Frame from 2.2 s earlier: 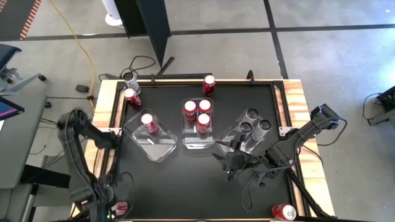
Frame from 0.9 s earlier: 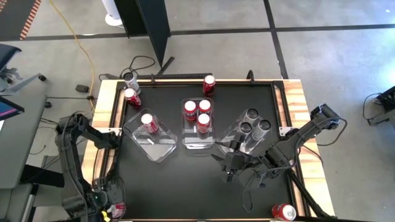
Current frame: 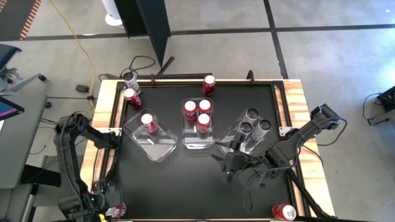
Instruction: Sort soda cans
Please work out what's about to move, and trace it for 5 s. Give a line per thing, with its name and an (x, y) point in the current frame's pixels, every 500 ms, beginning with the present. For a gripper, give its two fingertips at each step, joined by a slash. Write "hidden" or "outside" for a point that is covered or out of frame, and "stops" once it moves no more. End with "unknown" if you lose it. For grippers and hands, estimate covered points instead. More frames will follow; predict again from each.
dark red Dr Pepper can: (116, 211) (116, 211) hidden hidden hidden hidden (142, 141) (141, 128) (139, 128) stops
left gripper: (118, 202)/(112, 219) (120, 203)/(115, 219) (120, 205)/(115, 218) (119, 205)/(114, 218) (122, 202)/(113, 214) (131, 187)/(120, 196) (145, 146)/(135, 156) (147, 123)/(138, 135) (144, 123)/(135, 134) stops
right gripper: (211, 154)/(215, 142) (211, 155)/(215, 142) (211, 155)/(215, 143) (211, 156)/(215, 143) (213, 158)/(216, 145) (214, 161)/(217, 148) (217, 166)/(219, 153) (219, 166)/(220, 154) stops

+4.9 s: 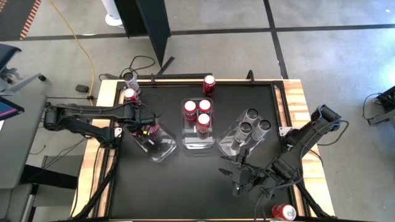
left gripper: (141, 123)/(133, 134) (141, 124)/(132, 135) (142, 123)/(131, 135) (143, 120)/(129, 133) (145, 113)/(131, 125) (152, 106)/(141, 119) (166, 103)/(161, 120) (184, 105)/(183, 124) (190, 110)/(189, 129) (190, 114)/(189, 132) (190, 115)/(189, 133)
right gripper: (218, 168)/(221, 156) (218, 168)/(221, 156) (218, 168)/(221, 156) (218, 169)/(221, 156) (218, 169)/(220, 157) (221, 171)/(224, 159) (246, 181)/(244, 169) (275, 208)/(279, 195) (275, 216)/(280, 202) (277, 219)/(281, 202) (278, 220)/(282, 202)

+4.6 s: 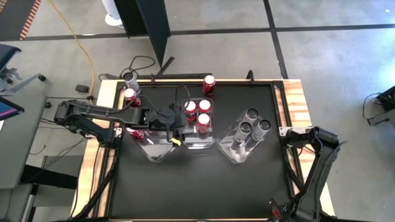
red Coca-Cola can: (283, 212) (283, 212) (283, 212) (282, 212) (282, 212) (281, 212) hidden hidden (201, 125) (195, 128) (192, 127)
left gripper: (190, 115)/(189, 133) (190, 115)/(189, 133) (190, 115)/(189, 133) (190, 115)/(189, 134) (190, 115)/(189, 134) (190, 115)/(189, 134) (189, 114)/(188, 133) (181, 109)/(183, 127) (168, 100)/(172, 118) (162, 98)/(168, 114) (162, 97)/(167, 114)
right gripper: (278, 220)/(281, 202) (278, 220)/(282, 202) (278, 219)/(282, 203) (278, 219)/(282, 204) (278, 218)/(283, 205) (274, 218)/(279, 204) (253, 208)/(259, 195) (224, 169)/(225, 156) (203, 138)/(204, 124) (193, 134)/(194, 120) (191, 133)/(192, 119)

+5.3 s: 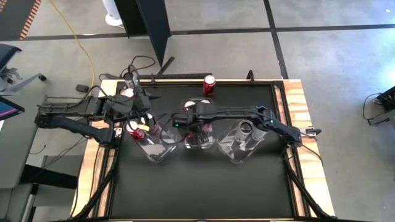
left gripper: (162, 97)/(167, 113) (162, 97)/(167, 113) (162, 97)/(167, 114) (162, 97)/(167, 114) (162, 97)/(167, 114) (162, 97)/(167, 114) (162, 97)/(167, 114) (162, 91)/(168, 109) (162, 85)/(168, 105) (158, 83)/(164, 103) (154, 82)/(161, 102)
right gripper: (191, 132)/(191, 118) (190, 131)/(191, 118) (190, 131)/(190, 118) (190, 131)/(190, 117) (190, 131)/(190, 117) (189, 130)/(190, 117) (189, 131)/(190, 115) (189, 132)/(190, 115) (189, 133)/(190, 115) (200, 116)/(197, 101) (211, 99)/(203, 87)

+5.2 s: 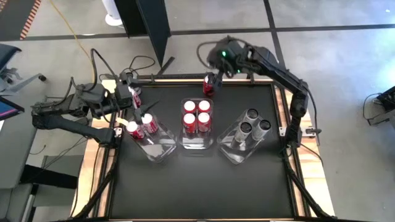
dark red Dr Pepper can: (209, 86) (209, 86) (209, 86) (209, 86) (209, 86) (209, 86) (203, 85) (198, 85) (193, 84) (179, 107) (166, 122)
right gripper: (215, 92)/(206, 81) (212, 85)/(202, 76) (212, 86)/(199, 79) (214, 87)/(199, 80) (214, 89)/(198, 83) (214, 90)/(198, 85) (209, 90)/(195, 84) (204, 90)/(192, 82) (200, 89)/(188, 81) (185, 113)/(176, 102) (171, 129)/(164, 116)

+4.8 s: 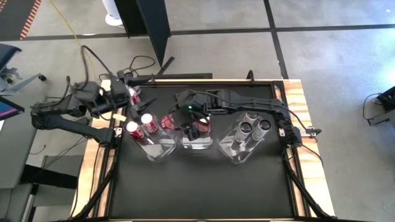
dark red Dr Pepper can: (171, 121) (161, 125) (165, 127) (166, 128) (167, 129) (168, 130) (167, 130) (166, 128) (163, 127) (156, 132) (156, 133)
left gripper: (151, 79)/(157, 97) (147, 81)/(153, 99) (152, 102)/(151, 118) (158, 109)/(157, 126) (163, 116)/(163, 133) (168, 122)/(168, 139) (168, 123)/(167, 138) (167, 122)/(165, 136) (163, 121)/(162, 135) (159, 125)/(156, 139) (158, 127)/(155, 141)
right gripper: (175, 128)/(169, 115) (167, 131)/(160, 118) (170, 133)/(164, 120) (171, 133)/(164, 121) (172, 134)/(164, 122) (172, 135)/(165, 123) (173, 135)/(164, 123) (174, 134)/(166, 119) (175, 131)/(169, 113) (171, 135)/(164, 118) (165, 138)/(157, 121)

